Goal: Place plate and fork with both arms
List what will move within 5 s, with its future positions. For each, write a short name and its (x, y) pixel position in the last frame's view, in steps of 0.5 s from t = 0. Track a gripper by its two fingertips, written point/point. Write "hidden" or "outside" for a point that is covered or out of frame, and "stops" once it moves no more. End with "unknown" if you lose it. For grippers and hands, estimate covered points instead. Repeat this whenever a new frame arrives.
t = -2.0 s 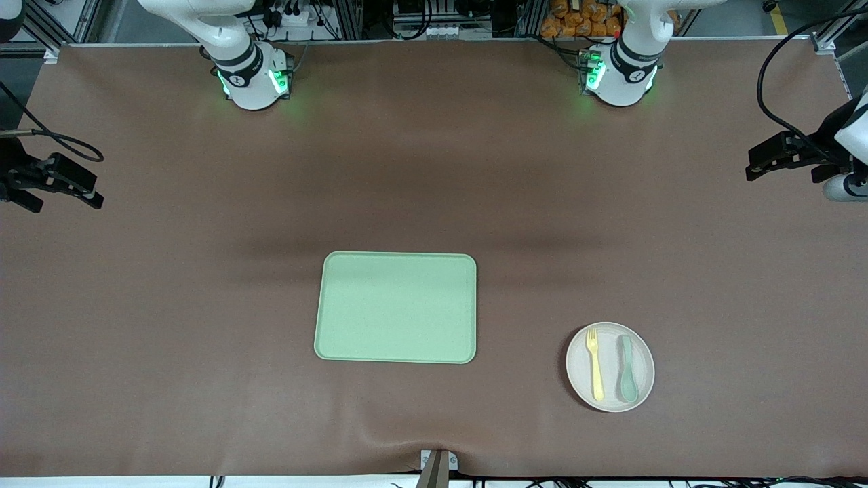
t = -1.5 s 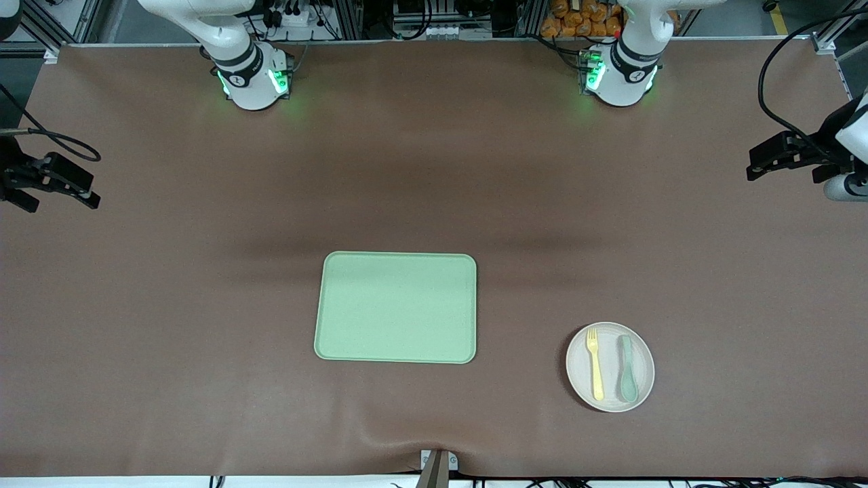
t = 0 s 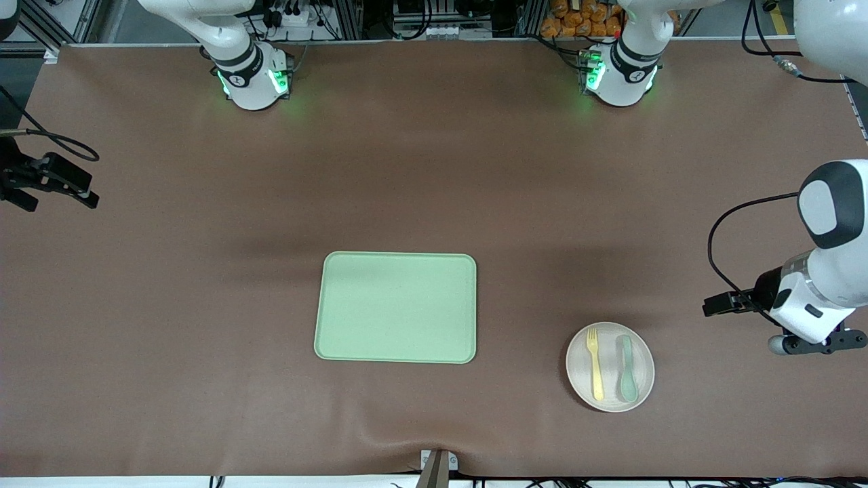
round beige plate: (610, 367) (610, 367) (610, 367) (610, 367) (610, 367) (610, 367) (610, 367) (611, 367) (616, 366) (629, 366) (641, 366)
yellow fork: (594, 363) (594, 363) (594, 363) (594, 363) (594, 363) (594, 363) (594, 363) (595, 363) (600, 363) (611, 363) (622, 363)
grey-green spoon: (627, 369) (627, 369) (627, 369) (627, 369) (627, 369) (627, 369) (627, 369) (628, 369) (634, 368) (648, 367) (662, 366)
robot's left gripper: (708, 312)/(752, 307) (700, 325)/(743, 320) (685, 346)/(726, 342) (668, 360)/(706, 355) (654, 359)/(691, 353) (645, 362)/(680, 357) (638, 364)/(673, 360) (641, 364)/(666, 361) (647, 366)/(652, 365) (660, 373)/(662, 373) (685, 363)/(687, 363)

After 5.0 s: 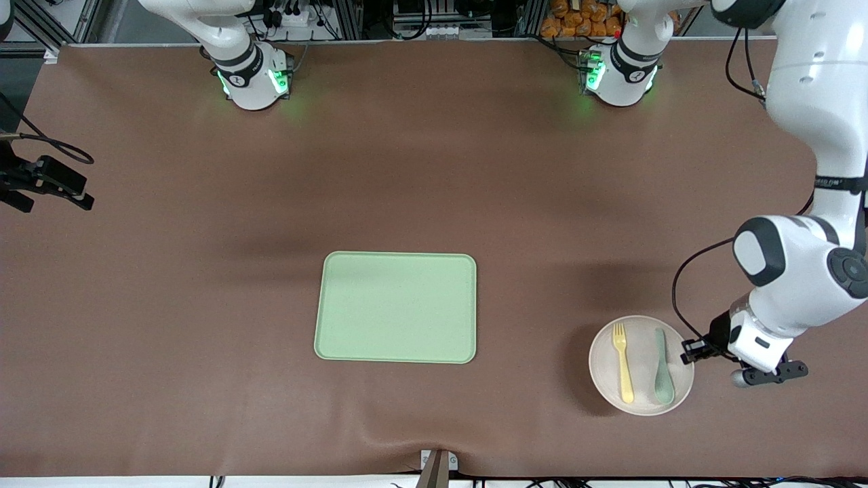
round beige plate: (642, 366) (620, 329) (568, 308) (513, 302) (465, 305) (435, 307) (424, 313) (413, 318) (407, 317) stops
yellow fork: (623, 363) (601, 327) (549, 306) (496, 301) (450, 305) (423, 307) (413, 312) (401, 318) (397, 317) stops
grey-green spoon: (663, 366) (643, 331) (591, 309) (536, 303) (488, 305) (456, 307) (444, 313) (431, 320) (424, 318) stops
robot's left gripper: (686, 361)/(688, 361) (670, 319)/(672, 319) (616, 302)/(618, 302) (557, 293)/(559, 292) (507, 298)/(510, 298) (474, 300)/(476, 299) (466, 309)/(468, 308) (452, 316)/(454, 316) (445, 315)/(447, 315) (440, 311)/(443, 311) (431, 314)/(458, 313)

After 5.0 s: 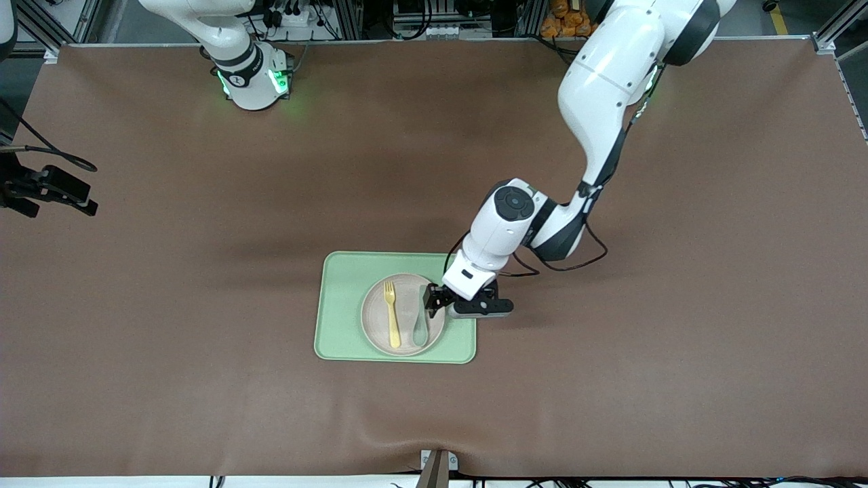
yellow fork: (392, 314) (392, 314) (392, 314) (392, 314) (392, 314) (392, 314) (392, 314) (392, 314) (390, 314) (385, 314) (369, 314)
robot's left gripper: (432, 315)/(461, 314) (504, 300)/(548, 293) (612, 265)/(663, 262) (671, 225)/(727, 227) (693, 196)/(751, 203) (728, 188)/(787, 192) (733, 189)/(792, 193) (740, 190)/(799, 192) stops
robot's right gripper: (39, 212)/(93, 210) (96, 242)/(147, 239) (186, 281)/(233, 279) (253, 311)/(297, 310) (308, 321)/(347, 319) (349, 319)/(382, 317) (371, 315)/(396, 314) (377, 317)/(399, 316) (387, 317)/(393, 317) (380, 316)/(387, 316) (331, 327)/(338, 327)

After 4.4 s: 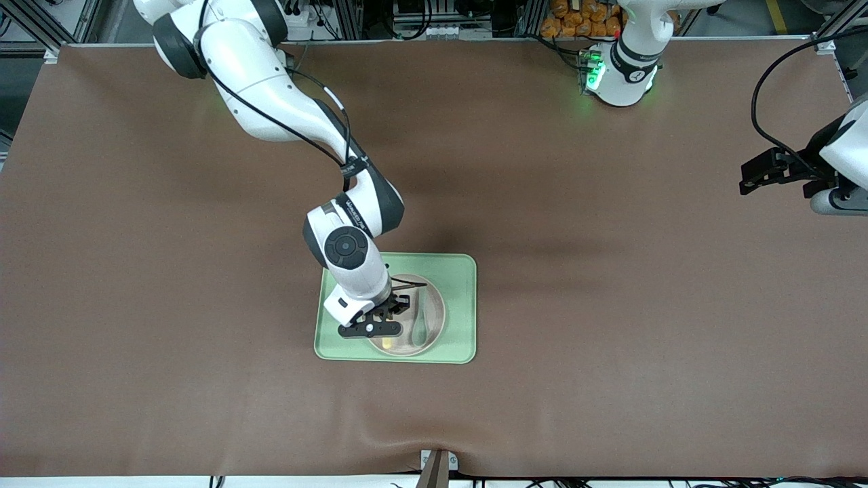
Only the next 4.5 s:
yellow fork: (387, 314) (370, 314) (354, 314) (342, 313) stops
robot's left gripper: (743, 190)/(802, 192) (743, 190)/(801, 192) (743, 189)/(802, 192) (744, 188)/(803, 191) (738, 175)/(799, 179) (755, 173)/(816, 175) stops
robot's right gripper: (383, 316)/(389, 316) (336, 327)/(342, 327) (337, 315)/(343, 314) (327, 314)/(350, 314) (246, 304)/(287, 306) (127, 278)/(174, 279) (40, 213)/(92, 215) (17, 186)/(70, 189) (18, 182)/(73, 185) (28, 176)/(85, 179)

